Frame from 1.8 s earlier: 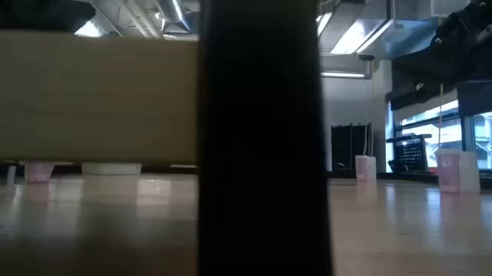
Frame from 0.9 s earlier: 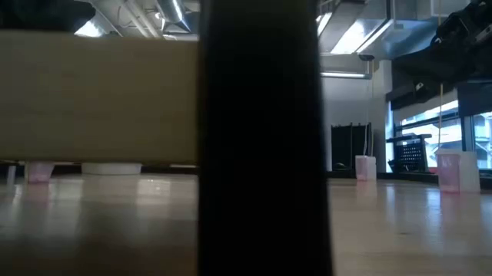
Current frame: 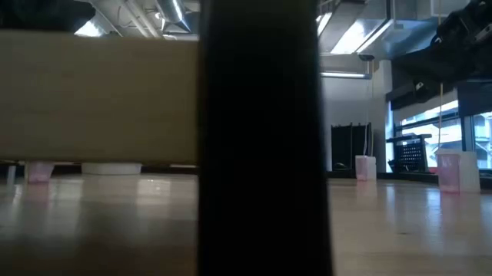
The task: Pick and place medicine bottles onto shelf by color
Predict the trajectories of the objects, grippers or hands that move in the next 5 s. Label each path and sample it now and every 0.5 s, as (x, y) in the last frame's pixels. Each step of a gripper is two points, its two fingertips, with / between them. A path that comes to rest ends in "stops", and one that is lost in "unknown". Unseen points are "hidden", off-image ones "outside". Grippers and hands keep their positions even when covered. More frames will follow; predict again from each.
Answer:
right gripper: (391, 61)/(394, 66) outside outside outside outside (325, 31)/(330, 31) (318, 44)/(326, 44) (312, 56)/(321, 56) (307, 61)/(319, 61) (292, 61)/(309, 60) (283, 61)/(303, 60)

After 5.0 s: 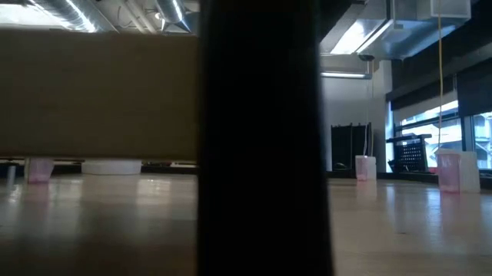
right gripper: (283, 61)/(303, 60) (277, 88)/(301, 88) (283, 134)/(307, 134) (284, 157)/(307, 157) (284, 161)/(304, 161) (283, 165)/(300, 165) (272, 151)/(289, 151) outside outside outside outside

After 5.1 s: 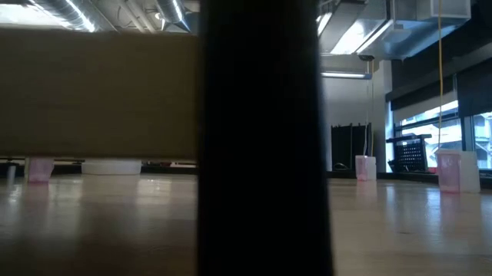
left gripper: outside outside (165, 26)/(169, 22) (172, 32)/(176, 27) (167, 22)/(171, 18) (158, 6)/(163, 3) (158, 6)/(163, 3) (158, 6)/(163, 3) (158, 6)/(163, 3) (158, 8)/(163, 5) (154, 33)/(166, 31)

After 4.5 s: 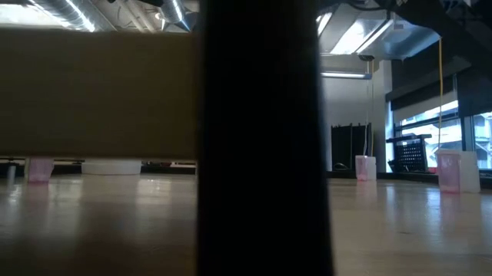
left gripper: (158, 6)/(163, 3) (154, 31)/(166, 29) (150, 57)/(168, 56) (148, 86)/(173, 86) (153, 122)/(182, 122) (155, 140)/(184, 140) (159, 142)/(181, 142) (158, 123)/(179, 123) (153, 94)/(175, 94) (157, 107)/(177, 107) (165, 126)/(184, 126)

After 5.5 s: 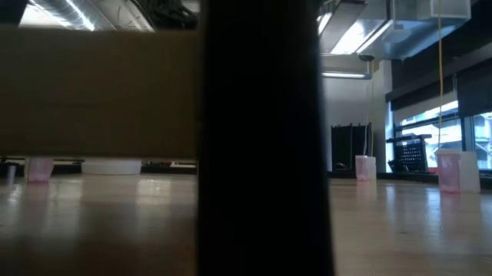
left gripper: (168, 134)/(188, 134) (168, 134)/(188, 134) (149, 96)/(171, 96) (111, 61)/(137, 61) (65, 16)/(92, 21) outside outside outside outside outside outside

